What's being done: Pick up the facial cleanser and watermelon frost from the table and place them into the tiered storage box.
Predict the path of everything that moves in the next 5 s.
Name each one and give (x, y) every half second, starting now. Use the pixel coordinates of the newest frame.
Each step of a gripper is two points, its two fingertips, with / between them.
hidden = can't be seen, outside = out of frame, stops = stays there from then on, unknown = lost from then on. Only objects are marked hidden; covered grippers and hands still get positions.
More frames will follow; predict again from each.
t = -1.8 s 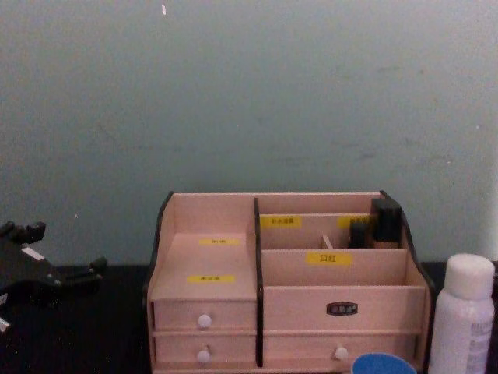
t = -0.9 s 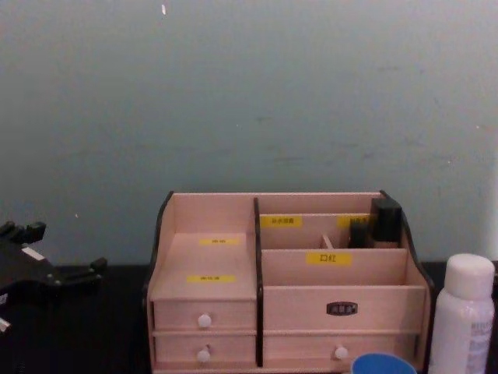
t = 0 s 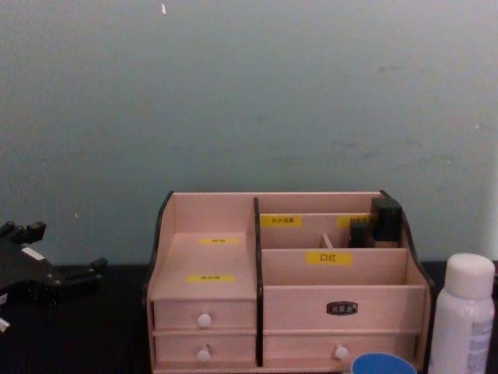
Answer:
robot's right gripper: (485, 269)/outside (486, 271)/outside outside outside outside (474, 363)/outside (449, 350)/(494, 316) (434, 340)/(480, 309) (432, 340)/(477, 308) (435, 336)/(473, 310) (440, 332)/(468, 313)

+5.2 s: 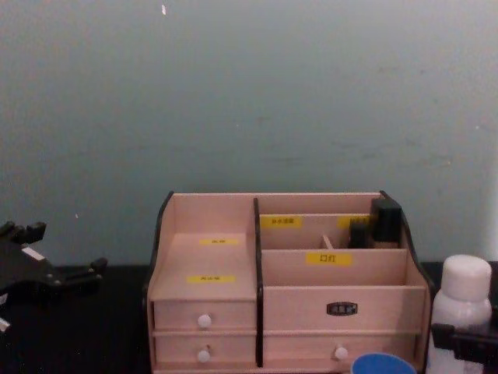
white spray bottle: (460, 337) (463, 301) (447, 251) (402, 180) (351, 153) (322, 164) (310, 172) (306, 178) (305, 189) (307, 203) (309, 215)
robot's right gripper: (440, 332)/(468, 313) (452, 308)/(478, 291) (443, 233)/(469, 219) (385, 160)/(412, 150) (332, 140)/(360, 133) (302, 156)/(330, 148) (293, 163)/(321, 155) (289, 169)/(317, 161) (289, 179)/(317, 171) (293, 197)/(321, 189) (292, 206)/(320, 197)

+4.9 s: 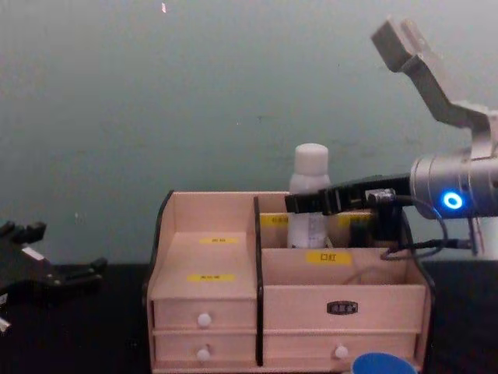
white spray bottle: (309, 214) (309, 219) (305, 226) (300, 228) stops
robot's right gripper: (293, 203)/(320, 195) (295, 211)/(322, 202) (293, 211)/(326, 200) (287, 214)/(332, 198) (295, 204)/(340, 188) (342, 243)/(383, 219) (386, 325)/(420, 287) (385, 372)/(418, 330) outside/(407, 351) outside/(404, 352) outside/(398, 349)

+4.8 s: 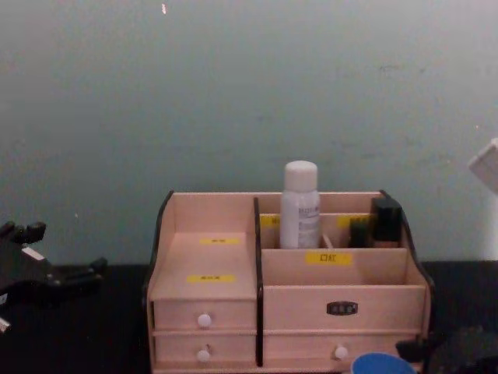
clear jar with blue lid: (383, 371) (383, 371) (383, 371) (383, 371) (384, 369) (387, 365) (361, 319) (328, 263) (276, 235) (238, 220) (220, 229)
robot's right gripper: outside/(401, 350) outside/(392, 347) outside/(391, 352) outside/(389, 354) outside/(385, 357) outside/(389, 349) (349, 311)/(374, 282) (303, 252)/(331, 229) (250, 220)/(281, 202) (212, 202)/(244, 189) (195, 215)/(228, 202)

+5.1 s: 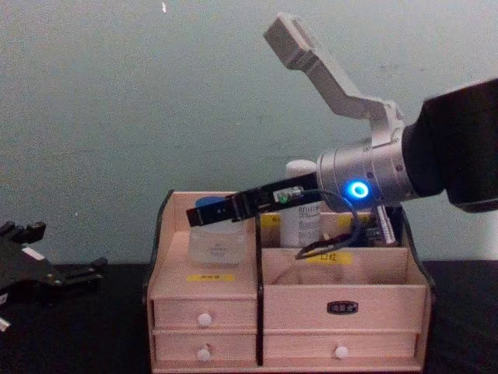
clear jar with blue lid: (217, 232) (218, 236) (216, 243) stops
robot's right gripper: (194, 218)/(226, 205) (195, 223)/(227, 210) (190, 225)/(232, 208) (189, 226)/(234, 208) (192, 186)/(238, 172) (253, 149)/(301, 138) (375, 152)/(428, 142) (438, 180)/outside (448, 229)/outside (448, 236)/outside (447, 235)/outside

